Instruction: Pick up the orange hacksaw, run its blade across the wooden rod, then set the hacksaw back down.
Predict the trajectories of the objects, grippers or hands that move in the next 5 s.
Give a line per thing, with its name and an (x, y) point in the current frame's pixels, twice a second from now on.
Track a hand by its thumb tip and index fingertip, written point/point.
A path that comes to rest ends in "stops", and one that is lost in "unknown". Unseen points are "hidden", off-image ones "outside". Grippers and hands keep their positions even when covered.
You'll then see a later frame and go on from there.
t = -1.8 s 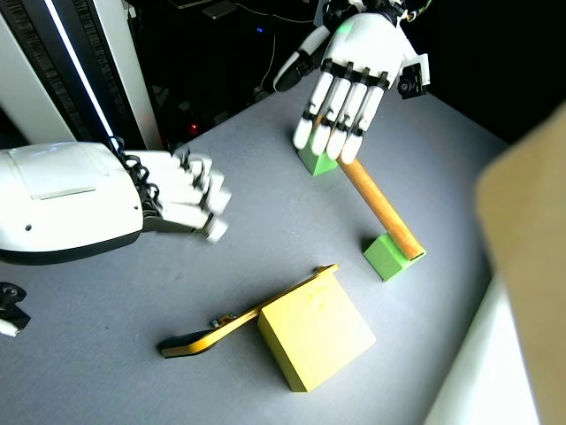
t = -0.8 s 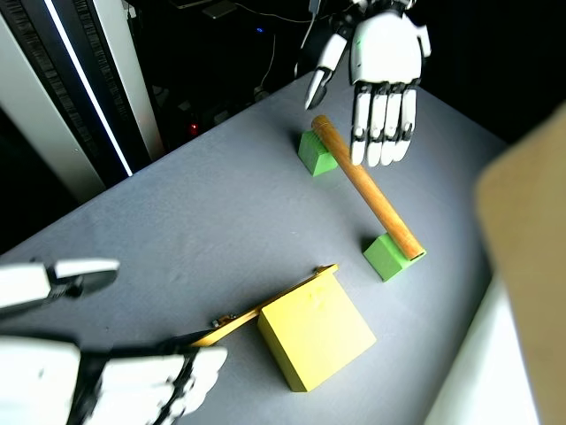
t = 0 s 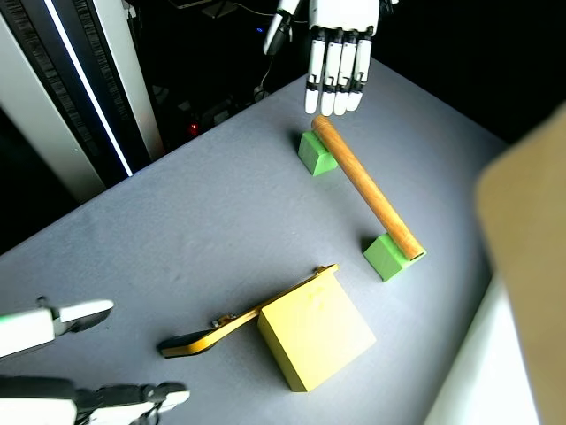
orange hacksaw with black handle: (247, 313) (247, 313) (247, 313) (247, 313) (247, 313) (247, 313) (247, 313) (244, 304) (240, 296) (246, 290) (269, 274)
left robot hand: (113, 305)/(189, 394) (165, 313)/(227, 397) (196, 304)/(264, 380) (212, 304)/(277, 382) (224, 299)/(284, 375) (227, 299)/(284, 375) (230, 298)/(285, 374) (229, 297)/(268, 334) (226, 296)/(249, 295) (235, 287)/(253, 288) (255, 268)/(273, 269)
right robot hand: (266, 53)/(310, 112) (268, 58)/(311, 116) (272, 63)/(315, 120) (275, 79)/(317, 133) (277, 90)/(317, 143) stops

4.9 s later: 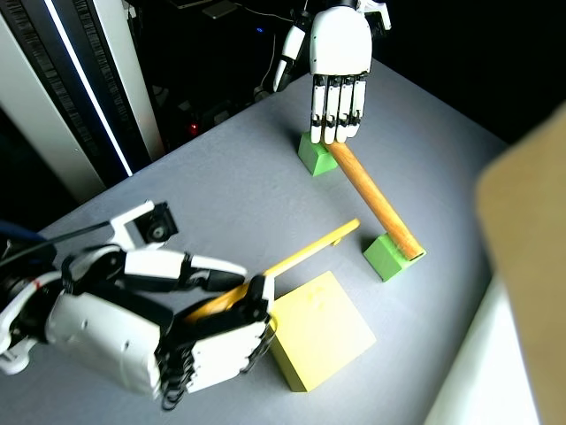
orange hacksaw with black handle: (260, 281) (307, 249) (336, 231) (354, 219) (353, 214) (371, 200) (377, 195) (378, 192) (343, 206) (338, 213) (293, 230)
left robot hand: (246, 274)/(264, 276) (290, 243)/(309, 242) (322, 224)/(340, 223) (346, 211)/(360, 209) (344, 208)/(359, 207) (356, 200)/(369, 200) (359, 197)/(372, 198) (358, 196)/(371, 197) (325, 208)/(340, 207) (324, 213)/(341, 210) (280, 226)/(295, 224)

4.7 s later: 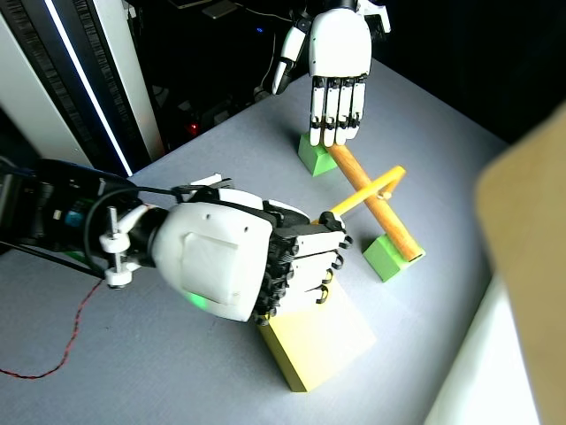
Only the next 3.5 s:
orange hacksaw with black handle: (323, 222) (273, 236) (245, 250) (247, 266) (250, 282) (253, 290) stops
left robot hand: (310, 220)/(325, 215) (261, 230)/(274, 229) (233, 244)/(246, 246) (234, 237)/(258, 260) (235, 229)/(271, 274) (236, 199)/(281, 279) (243, 145)/(318, 203) (210, 146)/(239, 164)
right robot hand: (273, 94)/(315, 145) (273, 94)/(315, 145) (273, 94)/(315, 145) (275, 94)/(315, 145) (277, 94)/(316, 145) (270, 89)/(304, 143) (257, 71)/(281, 129) (271, 66)/(262, 91)

